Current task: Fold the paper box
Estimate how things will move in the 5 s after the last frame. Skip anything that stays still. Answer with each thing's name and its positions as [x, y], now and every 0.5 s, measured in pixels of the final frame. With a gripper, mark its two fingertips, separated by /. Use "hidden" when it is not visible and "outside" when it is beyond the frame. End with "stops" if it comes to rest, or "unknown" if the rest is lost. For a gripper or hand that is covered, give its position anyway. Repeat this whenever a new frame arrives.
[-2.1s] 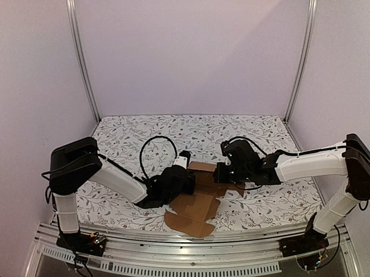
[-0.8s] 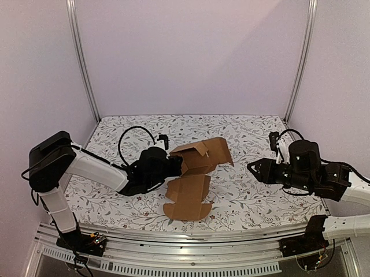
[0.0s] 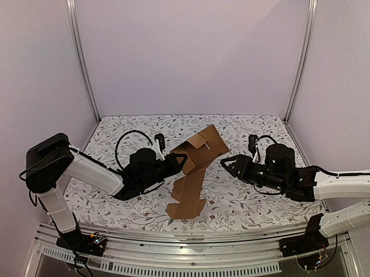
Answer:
brown cardboard box: [194, 170] [194, 167] [195, 167] [194, 169] [192, 172] [190, 176] [190, 181] [188, 181] stops
robot's right gripper: [221, 162]/[228, 166] [211, 153]/[217, 158] [206, 156]/[210, 158] [206, 156]/[211, 160] [223, 170]/[232, 170] [240, 169]/[250, 164] [226, 169]/[234, 162] [214, 164]/[220, 159] [202, 165]/[210, 160] [197, 165]/[206, 160] [197, 164]/[208, 159]

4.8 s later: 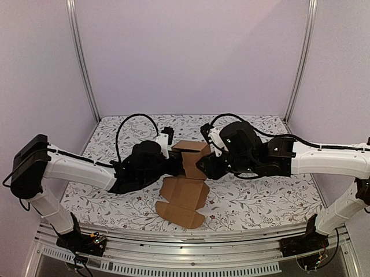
brown cardboard box: [186, 183] [186, 182] [187, 182] [194, 181] [199, 181] [197, 190] [194, 198] stops
robot's left gripper: [183, 155]/[183, 155] [180, 153]/[180, 153] [177, 155]/[178, 155] [179, 157]/[189, 159] [181, 164]/[194, 168] [180, 161]/[186, 163] [181, 158]/[181, 158] [184, 169]/[184, 169] stops
robot's right gripper: [197, 165]/[207, 160] [196, 161]/[206, 157] [198, 162]/[204, 160] [205, 159]/[206, 158] [208, 158]/[208, 157] [198, 162]/[198, 162] [189, 175]/[189, 175] [190, 177]/[190, 177] [189, 181]/[192, 179] [186, 177]/[189, 175] [185, 176]/[188, 174]

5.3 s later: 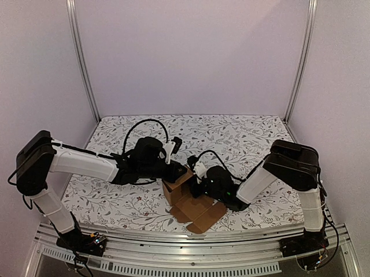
brown cardboard box: [193, 198] [192, 197] [192, 197] [194, 196] [199, 194] [198, 193] [196, 191] [195, 190] [195, 189] [193, 190] [189, 193]
robot's left gripper: [186, 171]/[186, 171] [185, 171]/[185, 171] [185, 171]/[185, 171] [176, 167]/[183, 169] [161, 169]/[171, 173] [169, 177]/[179, 181] [175, 177]/[186, 181] [184, 168]/[193, 171] [185, 168]/[190, 170] [184, 168]/[189, 170] [187, 169]/[187, 169]
robot's right gripper: [185, 176]/[187, 175] [184, 175]/[186, 173] [185, 173]/[185, 173] [189, 172]/[190, 171] [203, 168]/[204, 168] [208, 169]/[209, 168] [209, 169]/[210, 169] [209, 170]/[209, 170] [208, 170]/[209, 170] [197, 172]/[211, 172] [200, 175]/[220, 172]

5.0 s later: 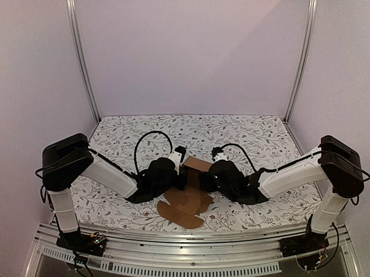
brown cardboard box: [188, 193] [190, 195] [192, 197] stops
robot's left gripper: [186, 169]/[187, 169] [191, 170]/[191, 170] [197, 174]/[197, 175] [198, 176]/[199, 176] [195, 176]/[200, 181] [199, 172]/[204, 177] [204, 173]/[204, 173] [197, 173]/[202, 178] [200, 176]/[200, 177] [197, 174]/[202, 178] [199, 178]/[201, 180]
robot's right gripper: [199, 175]/[218, 172] [206, 162]/[223, 156] [202, 155]/[202, 155] [197, 165]/[197, 165] [197, 168]/[197, 168] stops

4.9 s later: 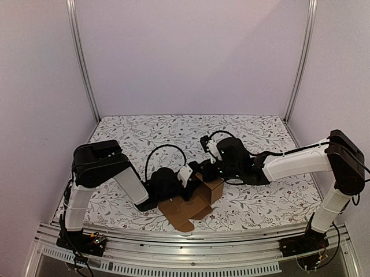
brown cardboard box: [191, 199] [191, 198] [191, 198] [191, 197] [192, 194] [190, 192] [183, 196] [177, 199] [176, 197] [183, 196] [183, 196]
robot's left gripper: [199, 178]/[201, 181] [201, 179]/[201, 179] [198, 176]/[202, 180] [200, 174]/[201, 175] [198, 174]/[198, 174] [202, 167]/[202, 167] [200, 166]/[200, 166] [199, 188]/[199, 188] [199, 189]/[199, 191] [198, 190]/[199, 196] [200, 183]/[201, 192]
robot's right gripper: [197, 168]/[197, 168] [198, 168]/[198, 168] [202, 167]/[204, 167] [208, 166]/[209, 166] [214, 163]/[216, 163] [234, 163]/[235, 162] [247, 174]/[249, 173] [252, 187]/[254, 186] [253, 190]/[255, 189] [252, 191]/[255, 189] [251, 190]/[258, 186]

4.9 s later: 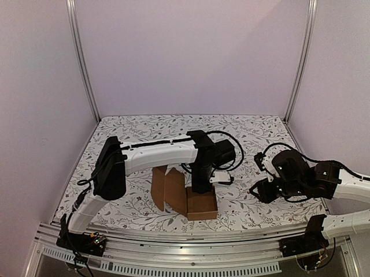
brown cardboard box: [183, 196] [183, 196] [183, 196] [183, 196] [183, 196] [183, 196] [181, 186] [186, 174] [189, 179] [188, 183] [184, 184]
robot's left gripper: [200, 185]/[201, 193] [200, 156]/[204, 166] [173, 143]/[184, 151] [149, 168]/[162, 170] [154, 177]/[164, 177] [157, 177]/[160, 177] [161, 166]/[161, 166] [177, 152]/[177, 152] [190, 157]/[190, 157] [194, 163]/[194, 163] [189, 166]/[189, 166]
robot's right gripper: [250, 191]/[258, 187] [250, 187]/[263, 181] [246, 177]/[267, 168] [241, 175]/[262, 166] [242, 174]/[263, 165] [242, 174]/[263, 164] [243, 172]/[264, 163] [242, 174]/[263, 163] [230, 174]/[246, 161] [218, 175]/[230, 157] [213, 177]/[224, 158]

